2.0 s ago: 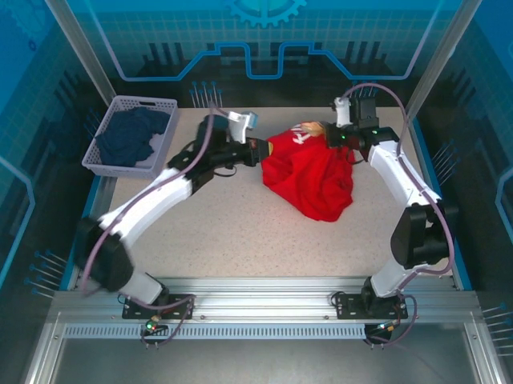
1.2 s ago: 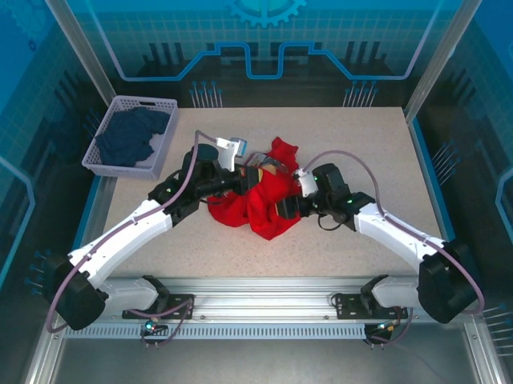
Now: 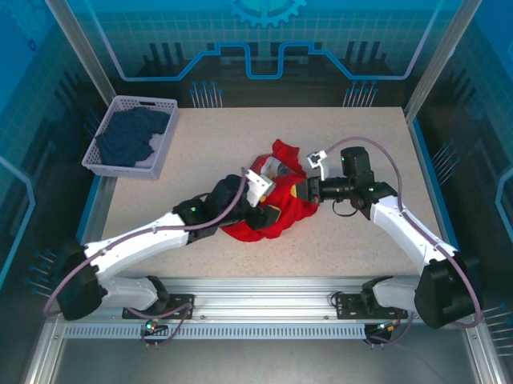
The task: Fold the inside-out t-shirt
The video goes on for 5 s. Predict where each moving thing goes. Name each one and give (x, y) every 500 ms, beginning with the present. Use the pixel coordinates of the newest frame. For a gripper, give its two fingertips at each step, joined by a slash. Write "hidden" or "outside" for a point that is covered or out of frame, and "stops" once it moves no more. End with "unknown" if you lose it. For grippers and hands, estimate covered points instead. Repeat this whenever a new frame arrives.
robot's left gripper: (264, 199)/(277, 210) (290, 200)/(290, 200) (282, 188)/(282, 188) (281, 190)/(281, 190) (278, 191)/(278, 191) (253, 182)/(254, 182) (243, 192)/(256, 198) (262, 205)/(271, 211) (269, 199)/(269, 199) (263, 200)/(263, 200) (263, 196)/(263, 196)
robot's right gripper: (291, 190)/(291, 190) (298, 192)/(298, 192) (311, 190)/(317, 187) (288, 205)/(300, 196) (284, 193)/(295, 185) (284, 189)/(284, 188) (282, 195)/(282, 195) (282, 194)/(282, 194) (283, 195)/(283, 195) (294, 183)/(294, 183) (288, 197)/(296, 189)

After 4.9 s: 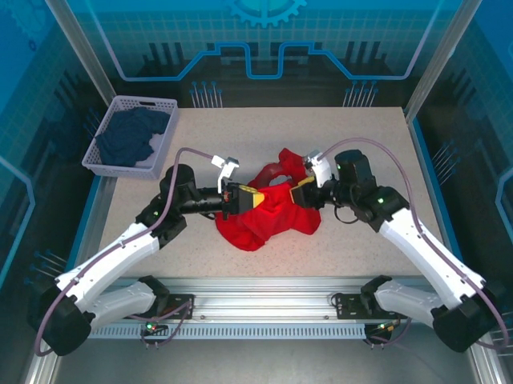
robot's left gripper: (263, 197)/(263, 197) (263, 196)/(263, 197) (262, 196)/(262, 196) (262, 195)/(262, 196) (261, 193)/(261, 193) (237, 185)/(248, 193) (264, 202)/(264, 202) (259, 193)/(259, 194) (252, 191)/(252, 192) (244, 193)/(250, 197) (263, 201)/(263, 201)
robot's right gripper: (291, 191)/(300, 186) (271, 204)/(274, 199) (271, 219)/(274, 210) (266, 215)/(267, 211) (268, 209)/(268, 209) (264, 198)/(264, 197) (263, 193)/(263, 192) (271, 214)/(278, 204) (278, 199)/(278, 199) (280, 198)/(280, 198) (289, 186)/(294, 184)

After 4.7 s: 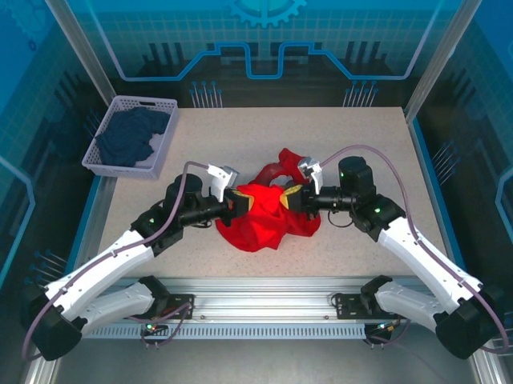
robot's left gripper: (253, 199)/(253, 199) (263, 200)/(263, 200) (263, 200)/(264, 200) (263, 200)/(263, 200) (248, 187)/(248, 187) (234, 188)/(250, 196) (247, 177)/(264, 199) (276, 191)/(276, 191) (275, 190)/(275, 191) (274, 190)/(274, 190) (256, 186)/(267, 193)
robot's right gripper: (281, 197)/(281, 197) (287, 198)/(292, 193) (276, 208)/(280, 204) (269, 200)/(271, 198) (285, 198)/(285, 197) (284, 195)/(284, 195) (285, 199)/(286, 198) (288, 197)/(288, 196) (279, 211)/(287, 201) (276, 203)/(276, 203) (287, 194)/(287, 194)

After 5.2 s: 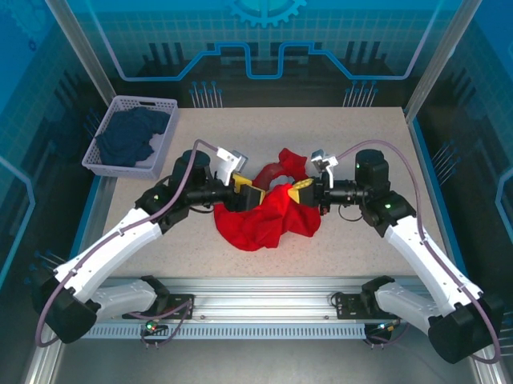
robot's left gripper: (252, 184)/(264, 194) (244, 198)/(259, 212) (260, 204)/(260, 204) (253, 191)/(253, 191) (260, 208)/(261, 208) (261, 214)/(261, 214) (265, 211)/(268, 215) (251, 193)/(266, 211) (257, 175)/(271, 190) (275, 177)/(284, 184) (285, 183)/(285, 183)
robot's right gripper: (290, 192)/(290, 191) (297, 186)/(297, 186) (300, 186)/(300, 186) (318, 171)/(319, 171) (303, 173)/(303, 173) (311, 172)/(311, 172) (306, 176)/(306, 176) (303, 177)/(303, 177) (303, 188)/(303, 187) stops

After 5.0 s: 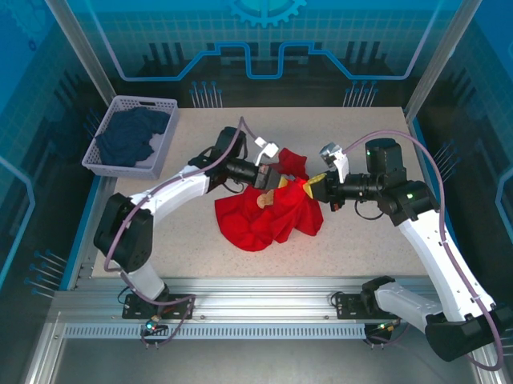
red t-shirt: (269, 205) (266, 202) (263, 200) (257, 182) (254, 182) (248, 194) (243, 194) (229, 192) (231, 194) stops
robot's left gripper: (286, 183)/(286, 184) (224, 165)/(224, 165) (202, 166)/(202, 166) (179, 146)/(180, 146) (162, 141)/(163, 141) (171, 152)/(171, 152) (147, 151)/(147, 151) (136, 147)/(136, 147) (150, 148)/(150, 148) stops
robot's right gripper: (306, 187)/(306, 186) (296, 183)/(308, 179) (304, 199)/(315, 199) (350, 157)/(351, 157) (343, 186)/(348, 187) (303, 213)/(316, 209) (306, 196)/(307, 196) (317, 195)/(325, 196) (294, 199)/(306, 194) (291, 197)/(301, 190) (300, 194)/(302, 193)

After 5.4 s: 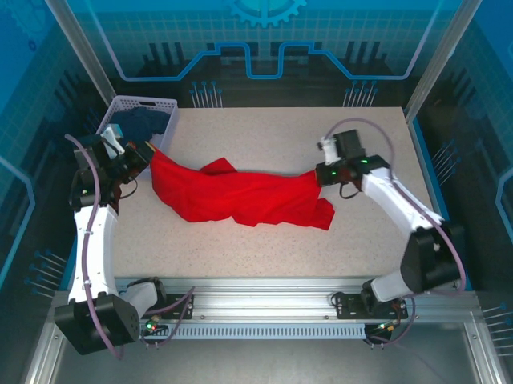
red t-shirt: (237, 192) (236, 196) (234, 200) (234, 200) (234, 200) (234, 200) (234, 200) (234, 200) (235, 199) (245, 177) (252, 160)
robot's left gripper: (151, 148)/(151, 148) (145, 146)/(145, 146) (146, 147)/(147, 146) (148, 147)/(148, 147) (149, 147)/(149, 147) (150, 147)/(150, 147) (150, 147)/(150, 147) (150, 146)/(150, 146) (150, 146)/(150, 146) (149, 146)/(149, 145) (107, 86)/(107, 85)
robot's right gripper: (319, 174)/(319, 174) (324, 193)/(324, 193) (311, 214)/(320, 213) (304, 218)/(315, 214) (299, 231)/(318, 225) (309, 234)/(328, 226) (313, 234)/(322, 231) (313, 233)/(319, 231) (313, 229)/(313, 229) (330, 161)/(330, 161) (380, 95)/(380, 95)

